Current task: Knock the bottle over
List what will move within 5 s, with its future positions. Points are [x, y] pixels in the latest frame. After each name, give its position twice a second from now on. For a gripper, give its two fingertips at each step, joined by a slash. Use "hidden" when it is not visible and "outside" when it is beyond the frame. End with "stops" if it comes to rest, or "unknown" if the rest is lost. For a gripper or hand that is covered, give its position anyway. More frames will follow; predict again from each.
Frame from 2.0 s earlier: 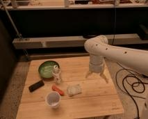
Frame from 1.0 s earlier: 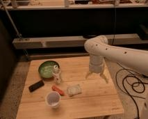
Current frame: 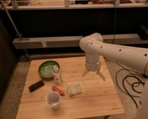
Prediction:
robot's right gripper: [102, 80]/[84, 77] [102, 78]/[83, 75] [101, 76]/[82, 74] [99, 74]/[81, 73] [96, 72]/[78, 73] [94, 71]/[76, 72] [89, 70]/[71, 72] [89, 69]/[70, 72] [87, 68]/[69, 71] [86, 68]/[68, 71] [85, 67]/[69, 70]

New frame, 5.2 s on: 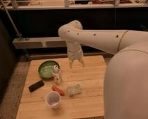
robot's right gripper: [83, 66]/[71, 68] [75, 63]/[73, 63] [67, 64]/[66, 64] [63, 66]/[62, 66] [68, 66]/[61, 66] [69, 66]/[61, 67] [69, 66]/[61, 67] [70, 66]/[59, 67] stops

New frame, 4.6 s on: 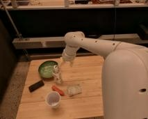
robot's right gripper: [70, 66]/[59, 67] [70, 66]/[58, 67] [69, 66]/[58, 67] [68, 66]/[57, 67] [68, 66]/[56, 68] [67, 66]/[56, 68] [67, 66]/[55, 68] [66, 66]/[54, 68] [66, 66]/[54, 68] [65, 66]/[53, 68] [64, 66]/[52, 69]

